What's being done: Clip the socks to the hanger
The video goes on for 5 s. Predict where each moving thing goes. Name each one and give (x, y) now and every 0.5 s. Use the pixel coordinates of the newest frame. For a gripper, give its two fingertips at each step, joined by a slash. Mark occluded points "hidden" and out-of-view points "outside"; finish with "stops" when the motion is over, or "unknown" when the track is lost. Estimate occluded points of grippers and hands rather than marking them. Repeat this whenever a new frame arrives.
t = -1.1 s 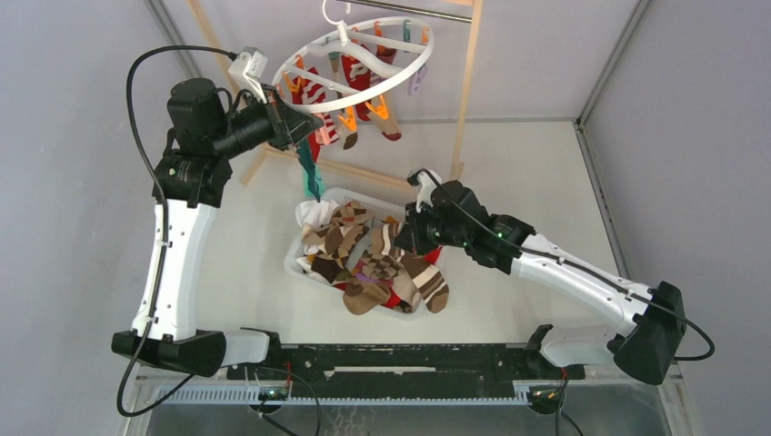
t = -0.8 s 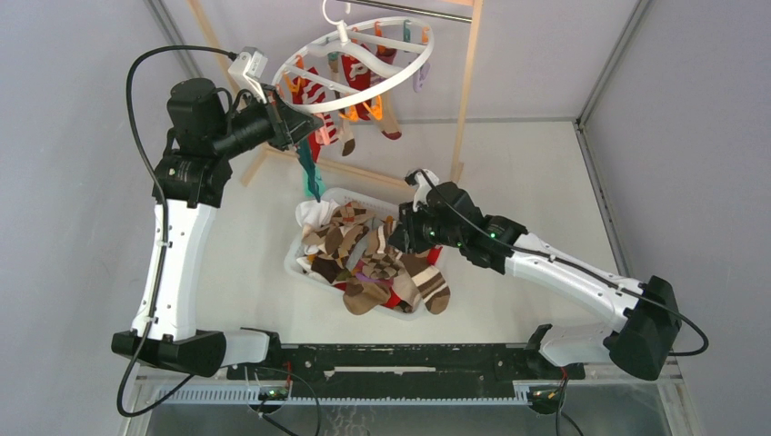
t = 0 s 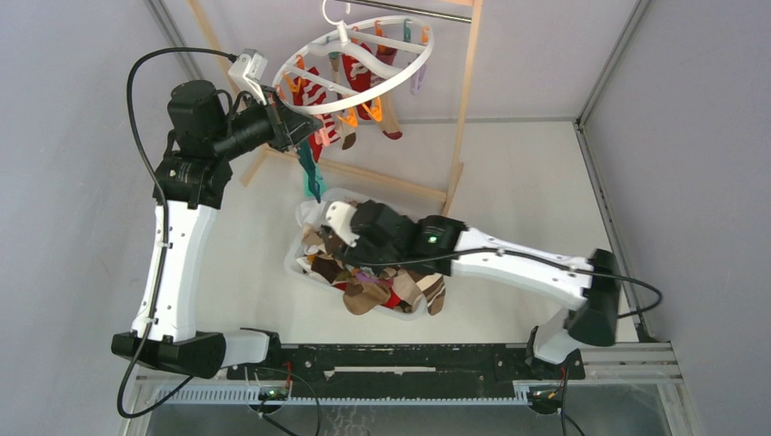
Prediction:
brown and white striped sock: (428, 284) (428, 284) (428, 287) (426, 287) (411, 265) (399, 245) (368, 208) (354, 200) (347, 196) (344, 193) (341, 191)
robot's right gripper: (363, 256)/(374, 230) (373, 258)/(377, 240) (371, 257)/(374, 243) (366, 242)/(366, 242) (371, 207)/(371, 207) (373, 193)/(373, 193) (348, 165)/(348, 165) (341, 157)/(341, 157) (334, 149)/(334, 149) stops

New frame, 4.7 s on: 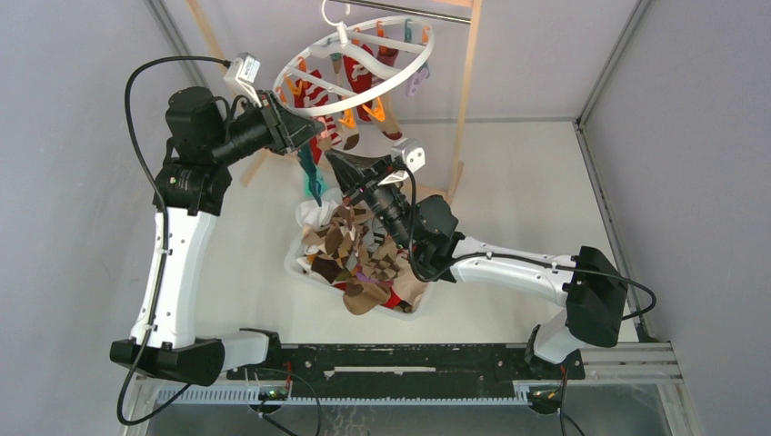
brown and white striped sock: (343, 193) (339, 191) (336, 189) (332, 186) (328, 184) (324, 182) (320, 180) (316, 178) (312, 176) (309, 174) (305, 172)
robot's left gripper: (320, 124)/(322, 124) (310, 126)/(324, 128) (297, 136)/(315, 141) (312, 140)/(315, 141) (300, 138)/(300, 138) (291, 136)/(291, 136) (289, 139)/(289, 139) (285, 137)/(285, 137) (284, 137)/(284, 137) (274, 134)/(274, 134) (259, 128)/(285, 133)
robot's right gripper: (328, 151)/(328, 151) (333, 143)/(333, 143) (326, 143)/(326, 143) (307, 152)/(307, 152) (328, 147)/(345, 132) (327, 145)/(338, 132) (329, 129)/(330, 117) (329, 124)/(327, 117) (326, 111)/(324, 108) (318, 115)/(318, 114) (313, 121)/(313, 120)

